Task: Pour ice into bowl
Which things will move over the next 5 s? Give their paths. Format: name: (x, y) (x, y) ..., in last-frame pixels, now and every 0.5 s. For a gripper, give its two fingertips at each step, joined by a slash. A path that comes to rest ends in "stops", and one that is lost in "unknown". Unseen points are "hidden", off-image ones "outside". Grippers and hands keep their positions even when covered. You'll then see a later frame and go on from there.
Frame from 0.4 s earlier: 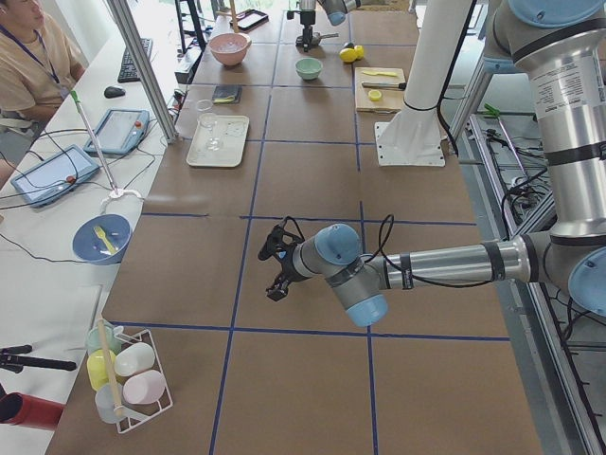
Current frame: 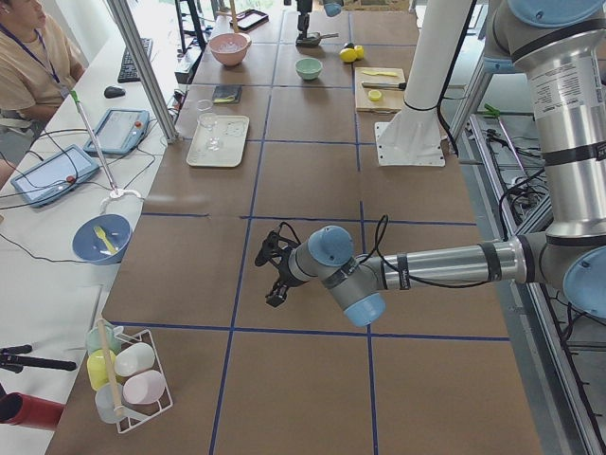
robot's left gripper: (269, 297)/(283, 269) (255, 311)/(271, 284) (246, 319)/(260, 288) (258, 324)/(271, 292) (268, 326)/(280, 294) (262, 323)/(275, 291) (268, 331)/(279, 298) (276, 333)/(281, 299) stops
robot's right gripper: (302, 42)/(305, 40) (297, 33)/(299, 29) (295, 19)/(295, 13) (299, 10)/(299, 2) (302, 10)/(302, 2) (301, 11)/(301, 3) (303, 12)/(303, 4) stops

